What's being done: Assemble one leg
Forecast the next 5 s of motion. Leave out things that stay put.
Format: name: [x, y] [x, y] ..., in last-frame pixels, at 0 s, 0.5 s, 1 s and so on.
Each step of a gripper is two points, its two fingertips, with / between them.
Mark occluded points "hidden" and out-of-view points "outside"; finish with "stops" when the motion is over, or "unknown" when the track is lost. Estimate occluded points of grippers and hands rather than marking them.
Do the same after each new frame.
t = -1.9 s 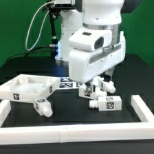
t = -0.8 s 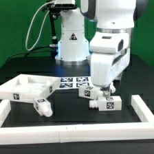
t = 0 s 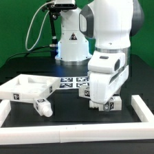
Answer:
white table leg with tags: [107, 103] [116, 86] [123, 77] [128, 81] [133, 84] stops
white table leg with tags: [92, 92] [92, 92] [92, 92] [92, 92] [92, 92] [92, 92] [92, 92] [92, 92] [92, 92] [91, 93] [83, 84]
gripper: [108, 110]/[115, 100] [111, 106]/[114, 102] [123, 74]/[127, 71] [128, 74]/[132, 72] [136, 86]/[140, 84] [131, 83]/[139, 78] [100, 71]/[108, 66] [87, 78]/[96, 72] [82, 94]/[91, 87] [83, 96]/[87, 92] [68, 83]/[72, 80]

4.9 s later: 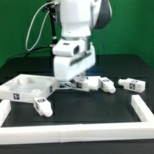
white table leg with tags: [84, 84] [81, 84] [80, 83] [80, 83] [80, 83] [80, 83] [80, 83] [80, 83] [80, 83] [80, 83] hidden
white square tabletop: [27, 88] [27, 88] [27, 88] [27, 88] [27, 88] [27, 88] [27, 88] [27, 88] [28, 88] [29, 82] [57, 81]
gripper: [73, 85]/[77, 82] [71, 85]/[76, 82] [71, 86]/[78, 81] [46, 62]/[58, 56] [36, 66]/[48, 59] [12, 79]/[27, 70] [13, 81]/[22, 71] [7, 96]/[18, 85] [7, 100]/[17, 89] [11, 94]/[12, 93] [23, 68]/[25, 67]

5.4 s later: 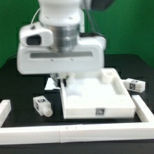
white square tabletop: [97, 95] [104, 103] [111, 112] stops
gripper: [59, 85]/[61, 85] [64, 90]/[66, 90] [76, 108]/[78, 108] [74, 109]/[79, 109] [71, 78]/[93, 77] [81, 76]/[102, 72] [119, 77]/[135, 73] [129, 75]/[143, 72] [140, 72]/[153, 69] [143, 76]/outside [138, 83]/[147, 77]

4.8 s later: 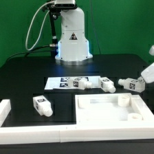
white table leg with tags: [133, 85] [133, 85] [130, 79] [127, 74] [124, 68] [123, 66] [117, 69] [122, 80] [130, 85] [134, 92] [137, 99]
gripper: [141, 81]/[150, 75] [135, 85]/[144, 79] [131, 88]/[137, 84] [134, 68]/[139, 66] [121, 67]/[127, 64] [126, 59]/[133, 55] [113, 64]/[121, 62] [116, 78]/[125, 76] [120, 81]/[129, 79] [128, 89]/[136, 86] [132, 96]/[142, 93]

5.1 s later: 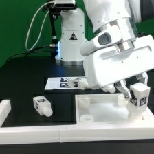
white table leg with tags: [138, 100] [134, 104] [133, 104] [132, 104] [134, 104] [134, 103] [132, 103] [132, 103] [132, 103] [133, 103] [134, 104]
gripper: [132, 98]/[141, 94] [127, 102]/[136, 99] [121, 103]/[141, 97] [125, 96]/[149, 88] [128, 100]/[153, 90] [122, 101]/[146, 91] [117, 102]/[143, 94] [122, 91]/[151, 84] [121, 94]/[150, 87] [124, 97]/[143, 94] [127, 97]/[140, 97]

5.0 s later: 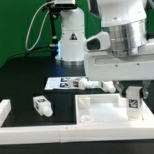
white table leg with tags: [134, 104] [136, 104] [136, 105] [137, 105] [139, 105] [137, 105] [138, 106] [136, 106] [135, 106] stops
gripper: [127, 97]/[140, 97] [134, 94]/[141, 98] [124, 94]/[148, 98] [124, 95]/[153, 96] [130, 97]/outside [132, 96]/[145, 97] [137, 95]/[144, 98] [126, 95]/[150, 98] [120, 99]/[149, 98] [127, 102]/[146, 99] [127, 101]/[139, 101]

